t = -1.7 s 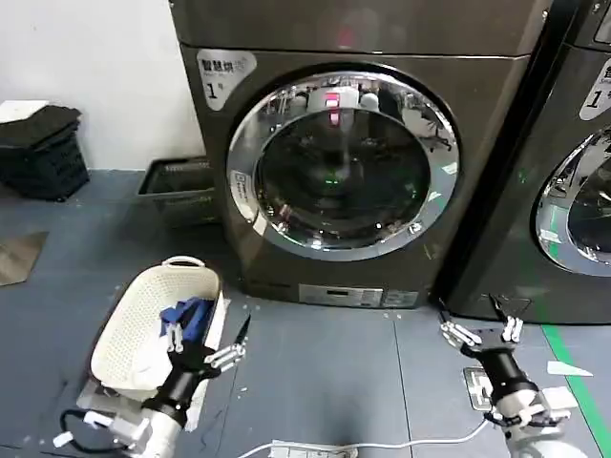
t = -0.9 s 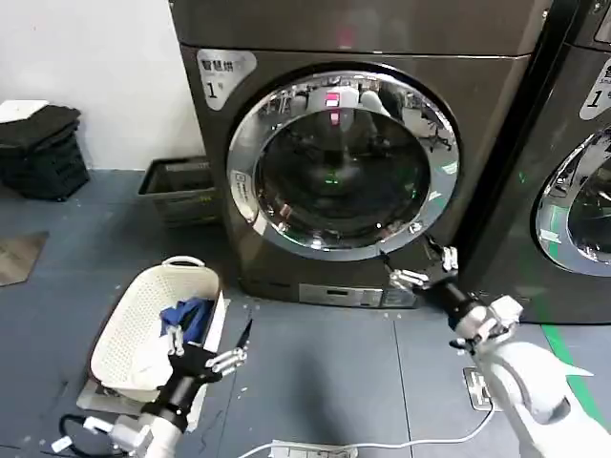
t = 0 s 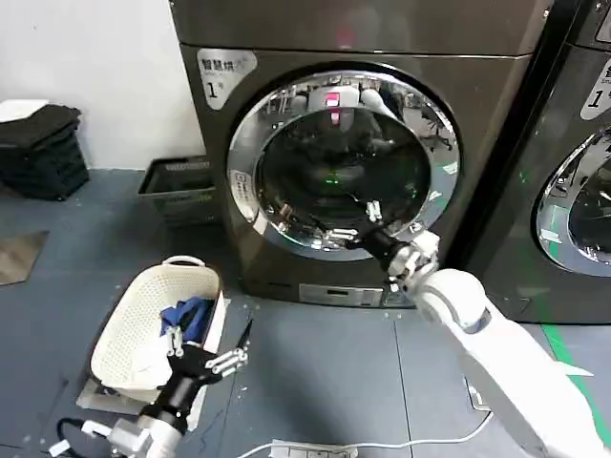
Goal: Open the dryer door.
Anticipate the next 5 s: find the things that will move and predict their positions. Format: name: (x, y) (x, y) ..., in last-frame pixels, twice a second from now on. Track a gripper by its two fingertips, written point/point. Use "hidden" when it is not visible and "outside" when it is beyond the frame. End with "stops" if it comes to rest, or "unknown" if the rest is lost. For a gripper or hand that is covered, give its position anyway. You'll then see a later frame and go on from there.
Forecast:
round chrome and glass dryer door: (344, 166) (344, 166) (344, 166) (344, 166) (344, 166) (344, 166) (344, 166) (335, 171) (327, 180) (328, 191) (336, 205)
left gripper: (198, 306)/(252, 319) (198, 306)/(252, 319) (198, 306)/(253, 319) (198, 306)/(253, 319) (198, 306)/(253, 319) (197, 306)/(253, 318) (195, 305)/(251, 318) (176, 294)/(229, 308) (142, 276)/(195, 291) (134, 251)/(182, 270) (161, 231)/(203, 259)
right gripper: (309, 215)/(347, 194) (282, 207)/(319, 188) (259, 208)/(294, 187) (243, 210)/(276, 186) (235, 208)/(266, 183) (231, 206)/(261, 181) (219, 211)/(252, 184) (208, 231)/(241, 200) (200, 254)/(231, 218) (209, 285)/(240, 241) (229, 314)/(260, 264)

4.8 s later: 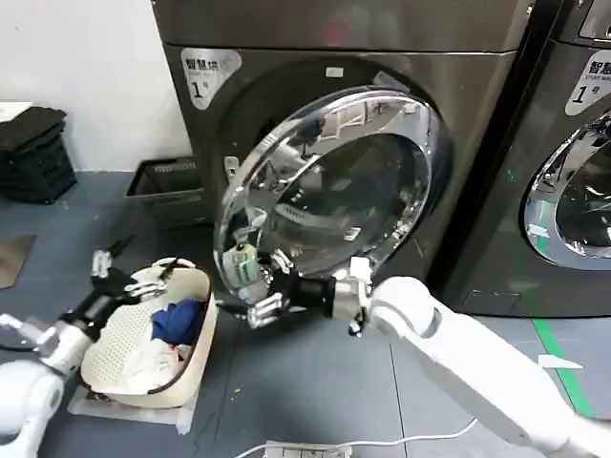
round chrome and glass dryer door: (329, 198) (345, 217) (362, 229) (378, 239) (421, 261) (475, 275) (525, 283) (557, 274) (571, 250) (568, 232) (566, 228)
left gripper: (134, 236)/(179, 258) (201, 225)/(240, 261) (264, 220)/(294, 267) (323, 222)/(342, 270) (371, 225)/(393, 279) (410, 227)/(431, 283) (447, 229)/(465, 285) (476, 229)/(495, 280) (489, 223)/(507, 272) (491, 224)/(512, 270) (458, 235)/(486, 284)
right gripper: (216, 303)/(246, 256) (249, 331)/(280, 276) (322, 317)/(358, 273) (419, 319)/(464, 290) (542, 360)/(586, 334) outside outside outside outside outside outside

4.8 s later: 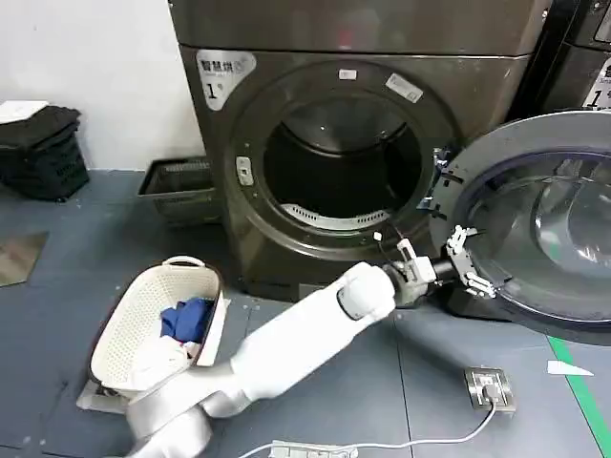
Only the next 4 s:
left gripper: (489, 230)/(513, 277) (412, 243)/(447, 294) (304, 253)/(342, 289) (203, 263)/(239, 271) (159, 282)/(177, 282) (121, 313)/(146, 304) (118, 326)/(146, 311) (114, 340)/(146, 318) (111, 350)/(146, 323)

